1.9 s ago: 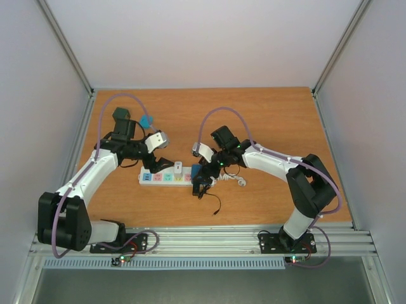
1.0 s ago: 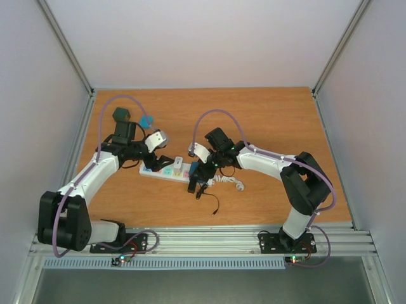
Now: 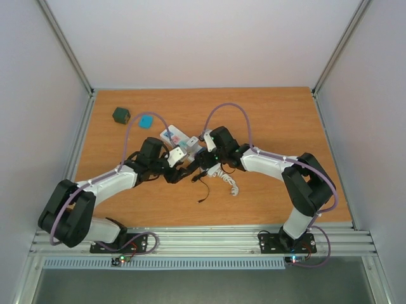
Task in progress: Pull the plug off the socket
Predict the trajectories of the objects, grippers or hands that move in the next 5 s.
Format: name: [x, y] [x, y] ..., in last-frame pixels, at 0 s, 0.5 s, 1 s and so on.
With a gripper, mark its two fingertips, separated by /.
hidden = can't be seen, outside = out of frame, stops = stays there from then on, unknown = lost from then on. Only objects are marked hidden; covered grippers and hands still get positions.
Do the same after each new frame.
black adapter with thin cable: [193, 167] [193, 165] [193, 164] [193, 165] [192, 167] [190, 167] [174, 157] [147, 146] [125, 146] [118, 144] [116, 142]
robot's left gripper: [184, 163]/[191, 173] [189, 164]/[195, 172] [192, 164]/[195, 168] [191, 164]/[194, 169] [190, 168]/[193, 172] [188, 167]/[191, 172] [171, 157]/[175, 162] [145, 145]/[150, 148] [120, 143]/[124, 146] [112, 137]/[117, 141] [110, 137]/[117, 142]

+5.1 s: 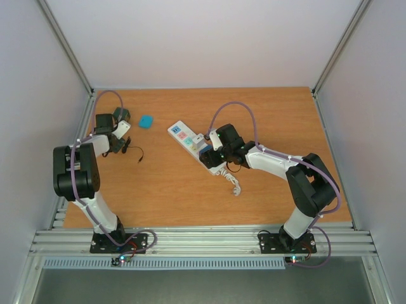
white power strip: [197, 148] [195, 150] [193, 152] [185, 162] [185, 169] stops
dark blue cube adapter: [207, 153] [206, 155] [204, 157] [201, 166] [202, 171] [202, 172] [202, 172] [202, 172] [202, 172] stops
small white charger plug: [199, 140] [197, 142] [195, 144] [186, 154] [185, 161] stops
robot's left gripper: [110, 137]/[118, 143] [108, 131]/[122, 141] [120, 131]/[136, 147] [144, 146]/[151, 162] [162, 155]/[166, 164] [166, 160]/[173, 168] [167, 162]/[175, 169] [168, 159]/[175, 166] stops
robot's right gripper: [201, 160]/[211, 147] [202, 160]/[210, 148] [201, 163]/[207, 151] [198, 172]/[201, 158] [201, 179]/[202, 164] [202, 185]/[204, 166] [202, 184]/[204, 166] [202, 181]/[204, 167] [202, 181]/[204, 166] [202, 181]/[205, 167] [201, 177]/[204, 163]

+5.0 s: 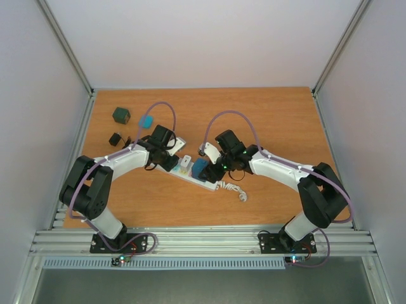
dark blue cube adapter: [200, 168] [201, 162] [201, 138] [193, 134] [189, 135] [188, 135] [183, 135] [160, 138] [134, 146] [120, 154] [115, 161]
robot's left gripper: [170, 158]/[176, 164] [164, 155]/[175, 164] [159, 125]/[176, 141] [170, 127]/[186, 146] [181, 130]/[193, 146] [183, 131]/[194, 144] [176, 131]/[187, 143] [146, 135]/[159, 144] [126, 146]/[139, 153] [111, 155]/[125, 160] [107, 162]/[120, 168]
robot's right gripper: [200, 177]/[204, 163] [200, 170]/[204, 156] [200, 144]/[206, 133] [192, 139]/[197, 132] [188, 141]/[193, 134] [187, 140]/[192, 134] [187, 141]/[193, 132] [195, 139]/[202, 127] [197, 144]/[204, 131] [198, 147]/[206, 133] [199, 150]/[206, 136]

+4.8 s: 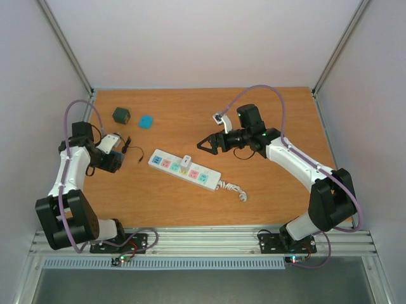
white power strip: [185, 170] [185, 170] [185, 170] [185, 170] [185, 170] [185, 170] [185, 170] [185, 170] [183, 169] [179, 167] [177, 166]
robot's left gripper: [106, 160]/[120, 165] [107, 165]/[120, 170] [106, 165]/[121, 171] [104, 147]/[122, 154] [141, 137]/[157, 149] [170, 151]/[183, 164] [179, 158]/[190, 169] [182, 161]/[187, 166] [181, 160]/[186, 166] [178, 160]/[182, 165] [177, 159]/[181, 164]
robot's right gripper: [199, 149]/[206, 135] [200, 153]/[207, 138] [204, 161]/[211, 146] [205, 164]/[213, 148] [204, 169]/[212, 153] [205, 170]/[212, 154] [206, 171]/[214, 154] [202, 178]/[209, 160] [192, 186]/[198, 166] stops

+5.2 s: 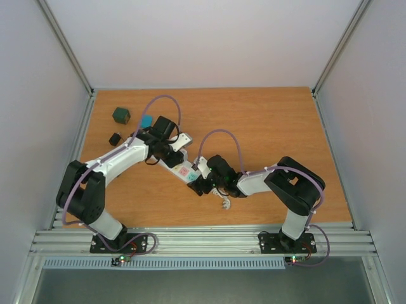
white power strip: [176, 166] [176, 166] [176, 166] [176, 166] [176, 166] [176, 166] [176, 166] [190, 161] [227, 151] [255, 149] [263, 150]
small white charger plug: [181, 155] [173, 150] [158, 167] [150, 181] [147, 184] [143, 185] stops
robot's left gripper: [179, 156]/[183, 161] [169, 151]/[173, 155] [149, 168]/[153, 172] [147, 181]/[150, 185] [141, 183]/[148, 189] [136, 175]/[145, 183] [132, 167]/[144, 177] [131, 163]/[144, 174] [131, 159]/[145, 171] [130, 154]/[145, 165] [129, 145]/[146, 154]
robot's right gripper: [189, 185]/[196, 167] [189, 185]/[196, 167] [188, 185]/[195, 167] [189, 187]/[197, 168] [184, 182]/[193, 161] [179, 178]/[186, 159] [175, 177]/[182, 159] [187, 171]/[195, 155] [224, 156]/[236, 144] [253, 153]/[268, 144] [254, 140]/[271, 131]

